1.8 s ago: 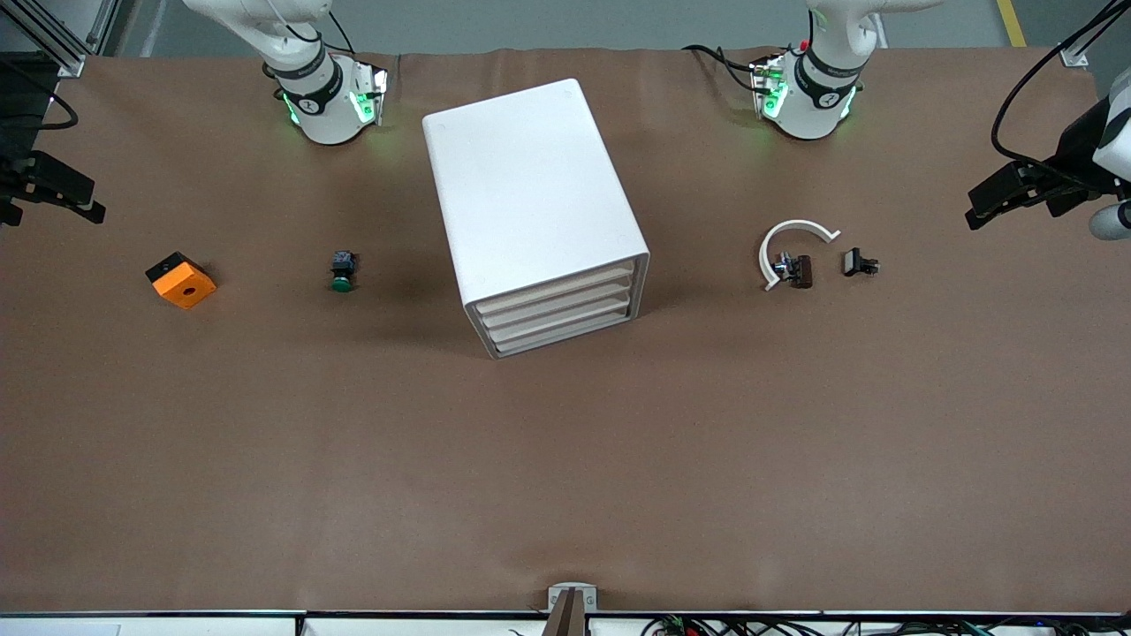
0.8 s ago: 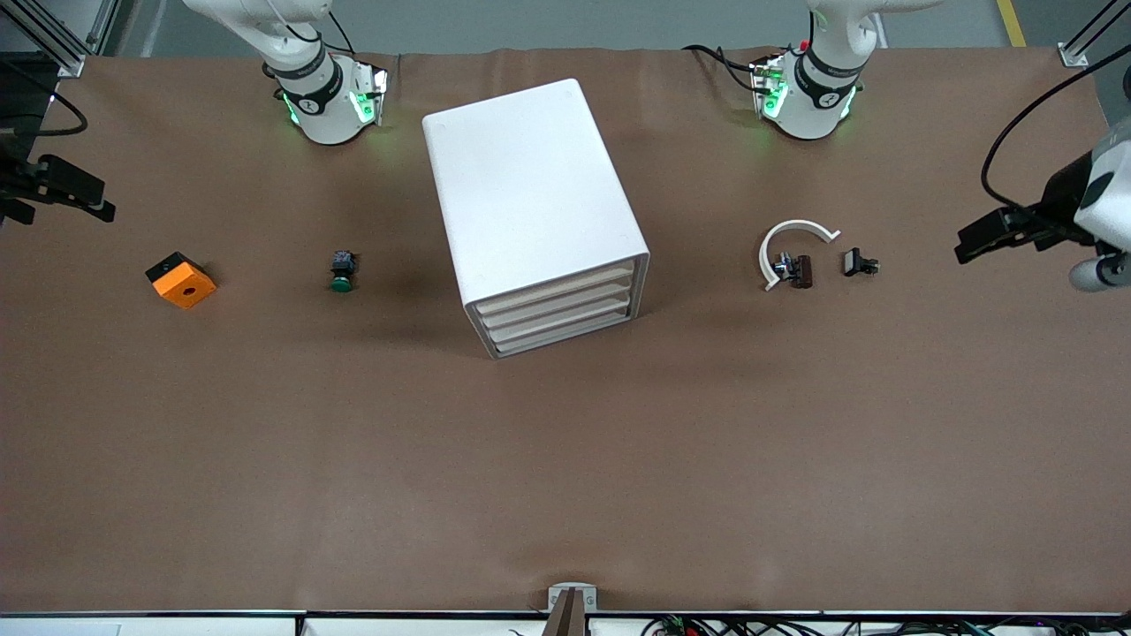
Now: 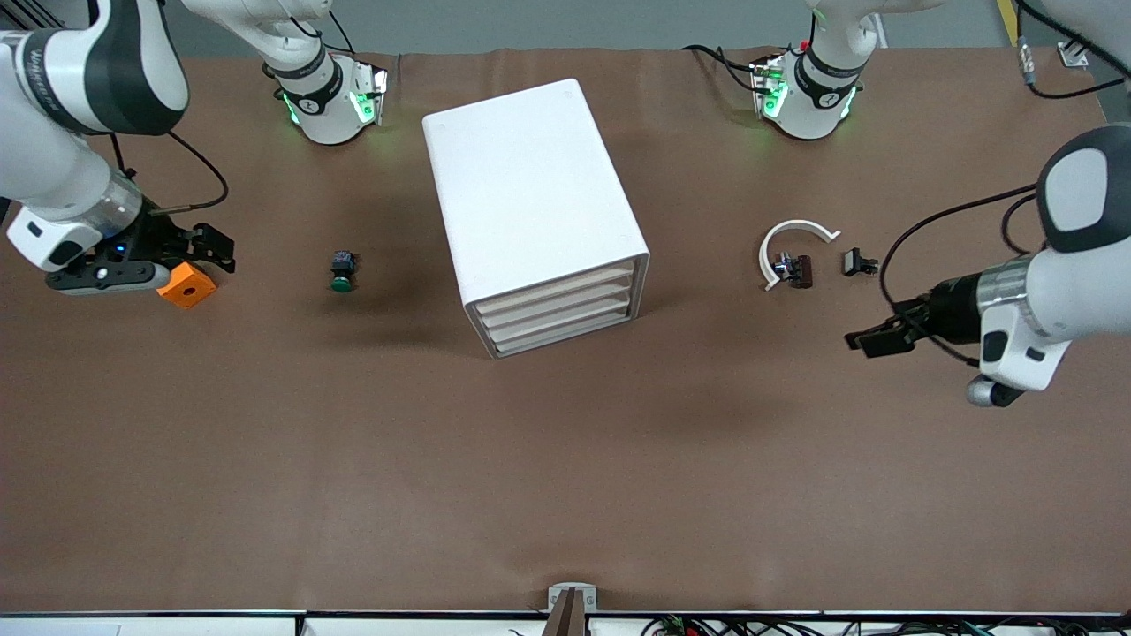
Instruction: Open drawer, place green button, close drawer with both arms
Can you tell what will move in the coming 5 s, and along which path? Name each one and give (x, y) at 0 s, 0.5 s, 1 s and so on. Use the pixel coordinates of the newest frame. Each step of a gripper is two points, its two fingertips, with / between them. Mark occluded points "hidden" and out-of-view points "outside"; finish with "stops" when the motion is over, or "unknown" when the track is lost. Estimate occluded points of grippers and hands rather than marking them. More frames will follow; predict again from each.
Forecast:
green push button: (343, 270) (343, 270) (343, 270) (343, 270) (343, 270) (343, 270) (344, 276) (344, 282) (341, 303) (347, 331) (355, 357)
robot's left gripper: (847, 343)/(889, 313) (767, 395)/(782, 343) (733, 440)/(729, 381) (659, 449)/(649, 394) (591, 393)/(584, 348) (602, 358)/(600, 317) (602, 364)/(599, 327) (588, 358)/(588, 320) (581, 351)/(582, 315) (571, 343)/(574, 310) (568, 336)/(571, 305)
robot's right gripper: (171, 272)/(230, 267) (222, 276)/(274, 271) (265, 285)/(312, 284) (287, 272)/(331, 274) (314, 269)/(357, 270) (321, 267)/(360, 268) (333, 272)/(351, 273) (333, 283)/(351, 282) (319, 306)/(340, 299) (339, 337)/(361, 326) (343, 365)/(365, 354)

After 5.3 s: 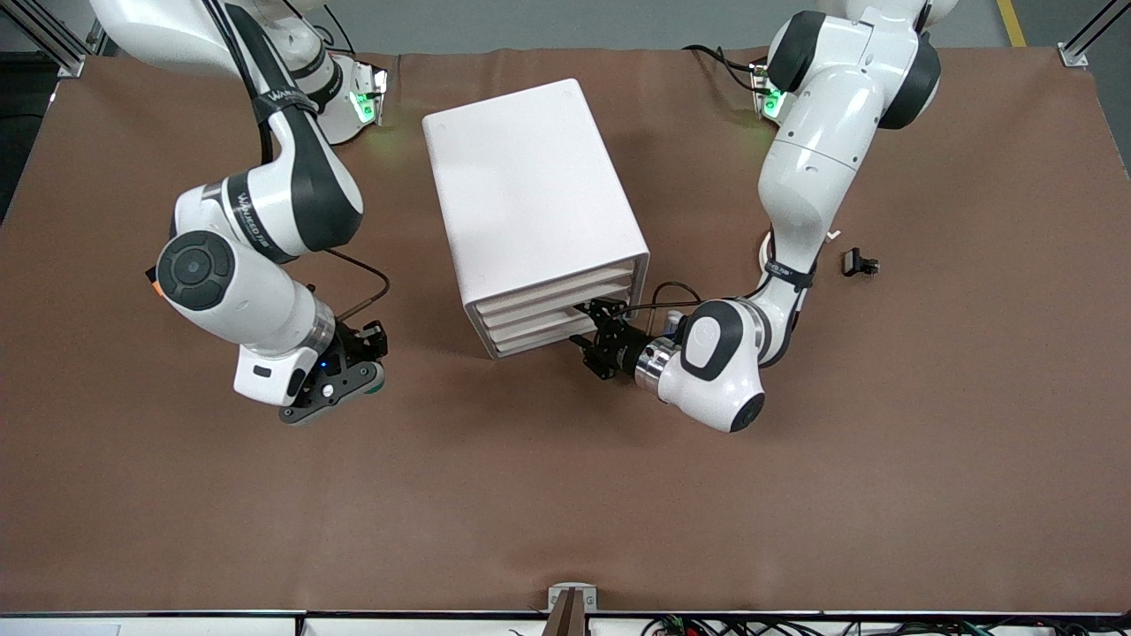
green push button: (360, 373) (362, 402) (376, 424) (391, 429) (393, 428) (399, 426) (444, 402) (494, 380) hidden hidden hidden
white drawer: (537, 246) (537, 246) (537, 246) (537, 246) (537, 246) (540, 255) (546, 278) (551, 296) stops
robot's left gripper: (572, 335)/(575, 305) (576, 341)/(580, 311) (570, 335)/(575, 306) (565, 327)/(569, 303) (564, 316)/(566, 304) (567, 331)/(570, 317) (573, 365)/(574, 349) (581, 392)/(581, 375) (583, 407)/(583, 389) (624, 455)/(619, 409) (709, 484)/(703, 419)
robot's right gripper: (352, 379)/(376, 366) (345, 408)/(369, 395) (363, 440)/(386, 425) (373, 442)/(397, 427) (377, 441)/(401, 425) (379, 441)/(402, 425) (433, 422)/(452, 404) (482, 398)/(498, 379) (497, 394)/(513, 376) (520, 380)/(535, 362) (534, 373)/(548, 355)

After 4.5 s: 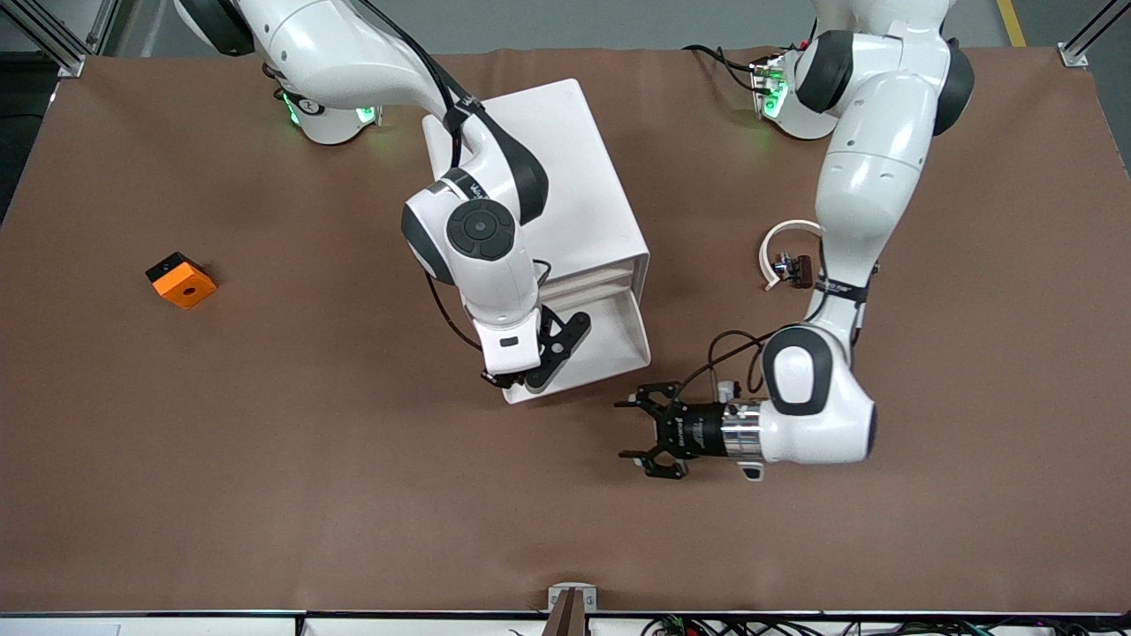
robot's left gripper: (617, 449)/(613, 406) (703, 484)/(696, 419) (752, 457)/(757, 393) (774, 391)/(812, 343) (820, 353)/(888, 333) (802, 370)/(873, 364) (753, 432)/(817, 429) (676, 455)/(727, 446) (644, 445)/(688, 430) (598, 430)/(643, 422) (571, 421)/(615, 416)
robot's right gripper: (517, 382)/(532, 363) (534, 373)/(548, 354) (542, 370)/(557, 353) (537, 376)/(552, 359) (546, 366)/(561, 349) (550, 362)/(564, 345) (545, 366)/(559, 349) (540, 371)/(561, 346) (531, 372)/(563, 334) (515, 365)/(551, 324) (457, 368)/(504, 321)

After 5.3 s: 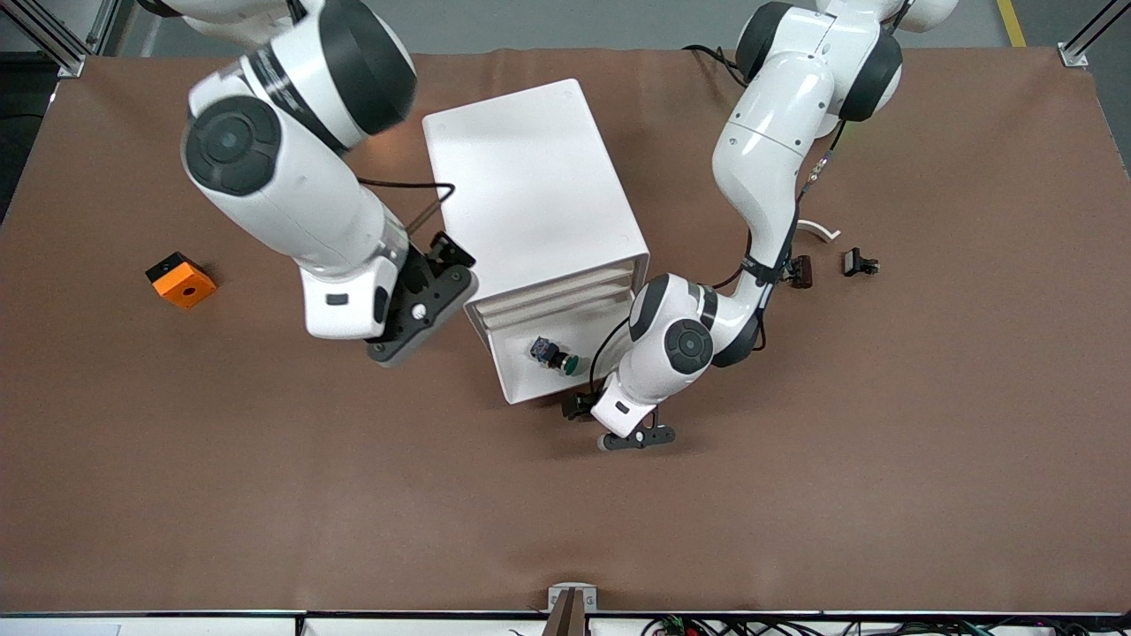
green push button: (555, 355) (555, 355) (550, 333) (548, 321) (548, 318) (548, 316) (544, 309) hidden hidden hidden hidden
white drawer: (553, 302) (553, 302) (546, 278) (543, 266) (541, 262) (541, 260) (539, 250) stops
robot's left gripper: (569, 414)/(613, 410) (554, 402)/(598, 395) (548, 375)/(592, 365) (549, 362)/(592, 350) (546, 357)/(590, 347) (541, 359)/(586, 356) (528, 347)/(574, 347) (528, 344)/(574, 344) (529, 341)/(575, 340) (548, 373)/(594, 370) (636, 447)/(688, 435)
robot's right gripper: (411, 335)/(463, 287) (313, 293)/(373, 251) (211, 244)/(276, 213) (92, 225)/(159, 207) (18, 203)/(89, 192) (28, 203)/(103, 203) (37, 210)/(112, 209) (35, 210)/(111, 208) (25, 208)/(102, 207) stops

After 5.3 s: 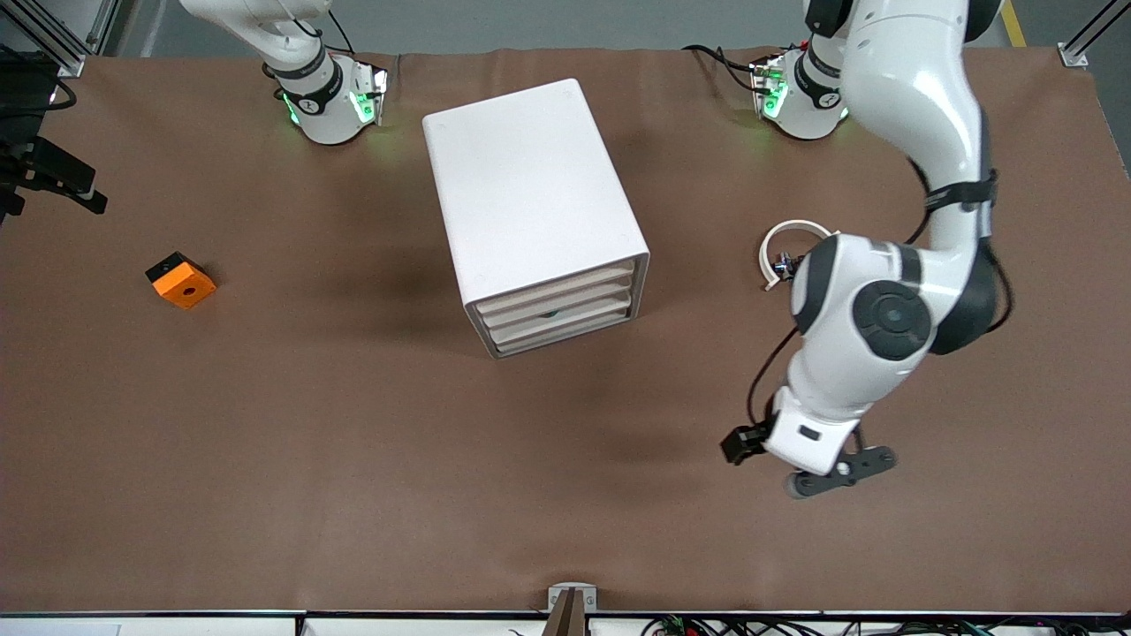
robot's left gripper: (733, 459)/(788, 442) (890, 402)/(950, 378) (975, 323)/(1044, 307) (982, 264)/(1051, 250) (951, 226)/(1028, 217) (940, 213)/(1017, 207) (944, 212)/(1022, 206) (937, 188)/(1016, 183) (935, 177)/(1014, 172) (932, 186)/(1009, 181) (990, 193)/(1069, 187)

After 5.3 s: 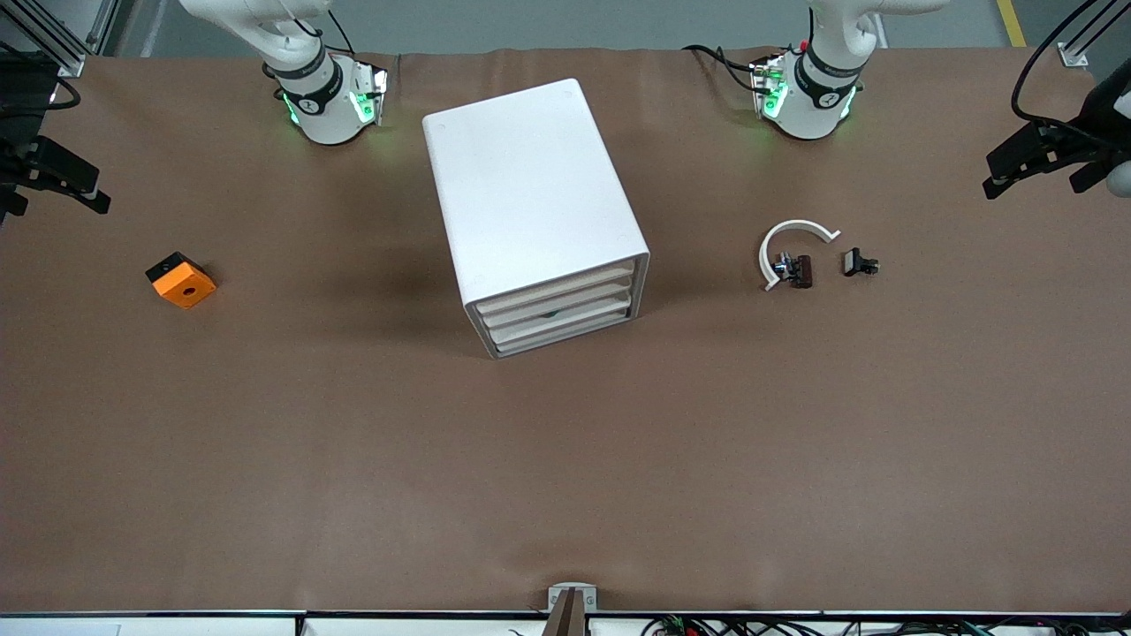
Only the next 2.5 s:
robot's left gripper: (988, 193)/(1068, 187) (970, 177)/(1050, 177) (973, 182)/(1054, 182) (971, 185)/(1052, 185) (976, 186)/(1057, 186) (967, 187)/(1048, 187)

